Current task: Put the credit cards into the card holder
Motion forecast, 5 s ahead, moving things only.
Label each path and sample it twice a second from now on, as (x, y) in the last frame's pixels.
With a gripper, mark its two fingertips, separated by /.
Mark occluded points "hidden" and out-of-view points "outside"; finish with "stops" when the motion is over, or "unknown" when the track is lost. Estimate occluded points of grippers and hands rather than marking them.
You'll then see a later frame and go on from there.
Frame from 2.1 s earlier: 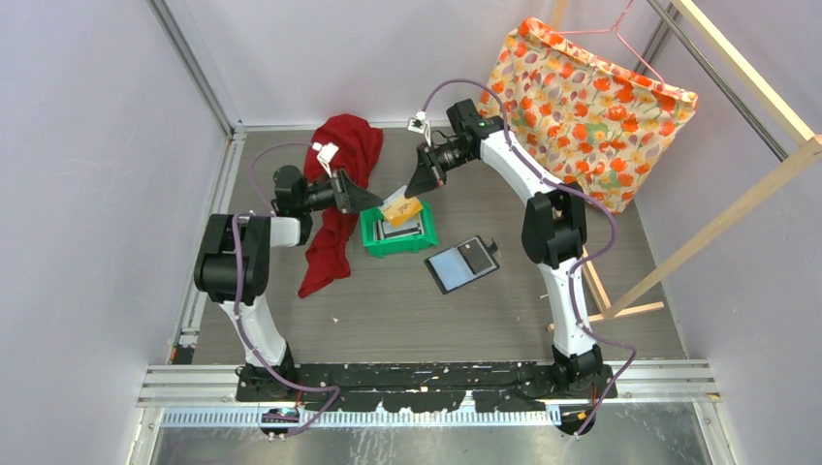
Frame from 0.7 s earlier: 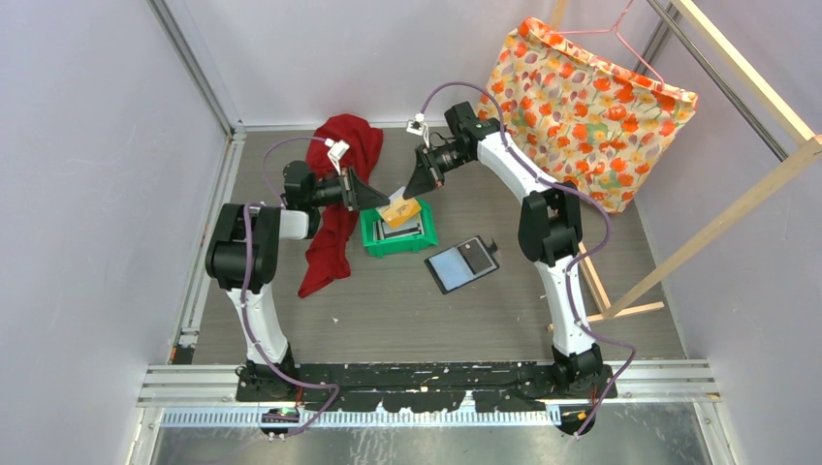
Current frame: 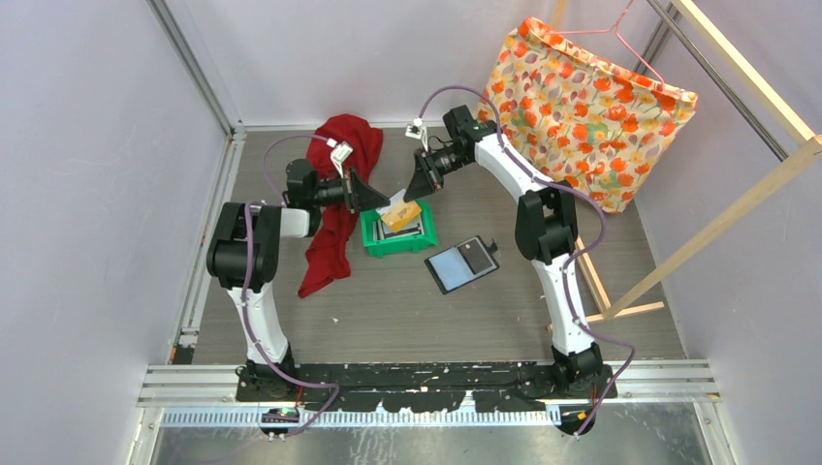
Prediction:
white credit card: (394, 204) (391, 199) (398, 199) (421, 229) (444, 235) (443, 225) (443, 221) (444, 218) (461, 233) (477, 251) (478, 256)
robot's left gripper: (390, 201)/(390, 201) (383, 192)/(384, 192) (387, 194)/(387, 194) (409, 226)/(409, 226) (432, 232)/(432, 232) (432, 222)/(432, 222) (433, 219)/(434, 219) (432, 218)/(432, 218) (424, 233)/(433, 230) (417, 280)/(432, 279) (418, 286)/(437, 284)
robot's right gripper: (404, 200)/(404, 199) (408, 203)/(411, 196) (448, 193)/(455, 181) (461, 228)/(470, 223) (449, 211)/(454, 215) (447, 210)/(450, 215) (448, 207)/(449, 210) (448, 205)/(448, 206) (461, 220)/(461, 220) (479, 247)/(479, 247) (479, 247)/(479, 247)

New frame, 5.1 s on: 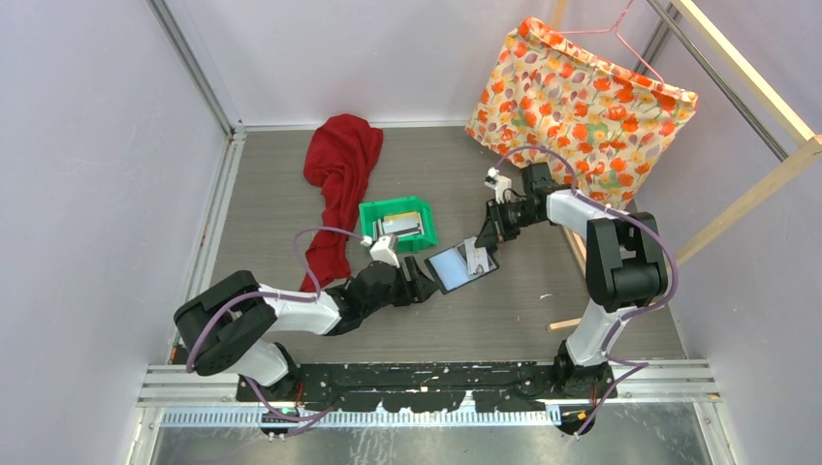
white credit card: (477, 256) (473, 257) (469, 262) (465, 263) (463, 267) (460, 270) (456, 272) (452, 275) (452, 276) (455, 275) (462, 272)
robot's right gripper: (477, 245)/(478, 245) (473, 246)/(473, 246) (469, 253)/(469, 253) (466, 251)/(467, 251) (466, 256)/(466, 256) (459, 260)/(459, 260) (454, 261)/(454, 261) (448, 265)/(449, 265) (445, 265)/(450, 266) (445, 269)/(455, 267) (450, 268)/(463, 265)

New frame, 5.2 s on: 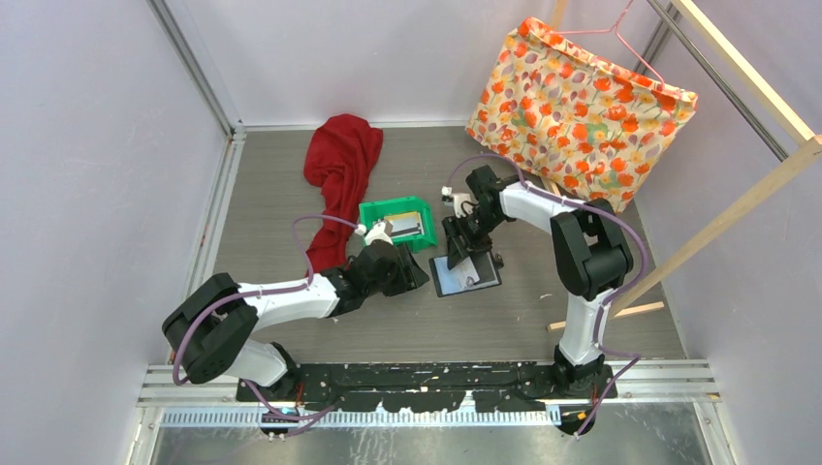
white credit card: (465, 271) (465, 272) (466, 272) (465, 274) (462, 277) (459, 279) (457, 281) (456, 283) stops
robot's left gripper: (411, 281)/(427, 276) (411, 282)/(426, 277) (414, 282)/(429, 277) (417, 287)/(432, 283) (423, 290)/(435, 286) (424, 290)/(435, 287) (425, 290)/(436, 287) (413, 271)/(431, 267) (411, 275)/(431, 270) (427, 281)/(444, 277) (429, 277)/(446, 273)
robot's right gripper: (450, 267)/(464, 263) (452, 263)/(466, 260) (456, 268)/(471, 265) (458, 271)/(472, 268) (452, 277)/(464, 274) (453, 279)/(466, 275) (444, 285)/(455, 283) (454, 269)/(456, 269) (457, 276)/(458, 275) (455, 277)/(457, 277) (450, 278)/(458, 275)

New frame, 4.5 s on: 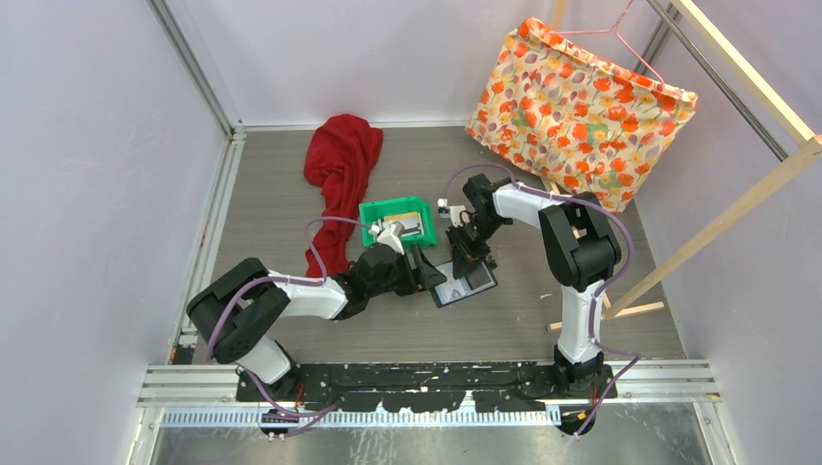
robot's left gripper: (427, 281)/(445, 277) (429, 277)/(446, 273) (429, 277)/(445, 273) (430, 278)/(444, 274) (431, 278)/(444, 274) (431, 278)/(445, 274) (431, 279)/(445, 275) (430, 284)/(444, 279) (434, 285)/(443, 282) (442, 281)/(444, 280) (448, 274)/(450, 273)

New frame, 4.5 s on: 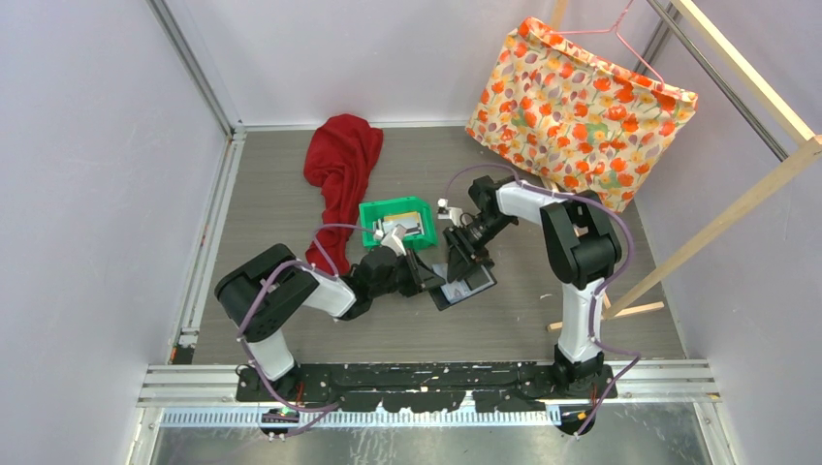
robot's right gripper: (449, 281)/(456, 280) (453, 281)/(461, 274) (453, 292)/(461, 277) (458, 291)/(465, 275) (460, 294)/(464, 274) (457, 291)/(462, 269) (458, 289)/(464, 268) (463, 283)/(470, 263) stops

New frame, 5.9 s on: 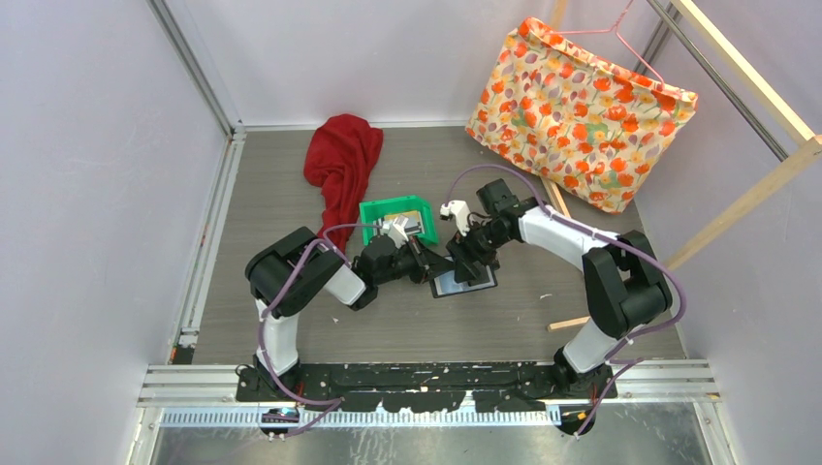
robot's left gripper: (455, 264)/(455, 264) (455, 264)/(456, 263) (451, 267)/(453, 265) (436, 270)/(439, 268) (387, 227)/(410, 226) (379, 207)/(409, 209) (384, 222)/(418, 223) (384, 220)/(417, 216) (390, 220)/(420, 214) (395, 219)/(421, 213) (397, 217)/(418, 211)
robot's right gripper: (456, 280)/(467, 261) (462, 275)/(473, 258) (468, 270)/(480, 256) (472, 267)/(475, 264) (477, 266)/(485, 259) (483, 256)/(492, 250) (485, 259)/(493, 254) (485, 258)/(492, 254) (484, 258)/(492, 254) (473, 230)/(480, 228) (421, 215)/(426, 217)

